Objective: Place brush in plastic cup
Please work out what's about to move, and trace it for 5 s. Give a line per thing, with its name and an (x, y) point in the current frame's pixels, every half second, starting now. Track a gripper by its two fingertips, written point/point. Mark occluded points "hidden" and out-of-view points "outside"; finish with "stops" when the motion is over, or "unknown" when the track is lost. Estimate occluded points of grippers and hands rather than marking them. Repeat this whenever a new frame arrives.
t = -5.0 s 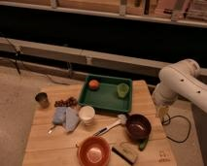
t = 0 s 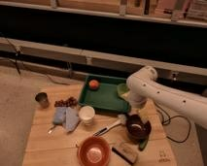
robot's right gripper: (144, 122)/(125, 100) (139, 123)/(123, 106) (123, 139)/(106, 120) (118, 148)/(105, 125) (126, 148)/(118, 124) (125, 153)/(115, 129) (126, 158)/(117, 132) (129, 157)/(123, 132) (127, 157)/(120, 133) (125, 159)/(118, 134) (124, 160)/(119, 135)

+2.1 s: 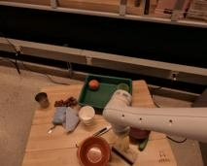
robot's right gripper: (127, 149)/(118, 125) (125, 155)/(115, 130) (126, 158)/(118, 132) (129, 157)/(123, 132) (126, 157)/(119, 133) (124, 159)/(118, 134) (125, 161)/(120, 135) (126, 161)/(122, 136) (125, 161)/(122, 137) (125, 161)/(122, 136) (125, 156)/(123, 140)

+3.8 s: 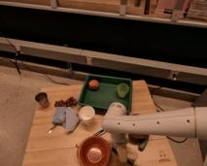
wooden brush with black bristles: (125, 153) (125, 152) (126, 150) (126, 149) (127, 147) (128, 146) (128, 145) (129, 143) (130, 142) (128, 142) (125, 143)
robot's right gripper: (125, 161)/(122, 137) (125, 161)/(122, 136) (126, 160)/(123, 137) (124, 151)/(123, 144) (124, 147)/(124, 145) (125, 145)/(125, 143) (126, 143)/(126, 141) (129, 147)/(128, 135) (130, 151)/(127, 125) (130, 150)/(127, 122) (128, 148)/(127, 125)

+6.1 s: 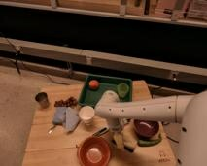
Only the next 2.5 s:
wooden brush with black bristles: (125, 142) (125, 141) (125, 140) (125, 137) (125, 130) (125, 124)
robot's right gripper: (123, 147)/(122, 126) (122, 145)/(123, 130) (123, 138)/(123, 136) (123, 135)/(123, 134) (122, 129)/(122, 127) (122, 118)/(122, 117)

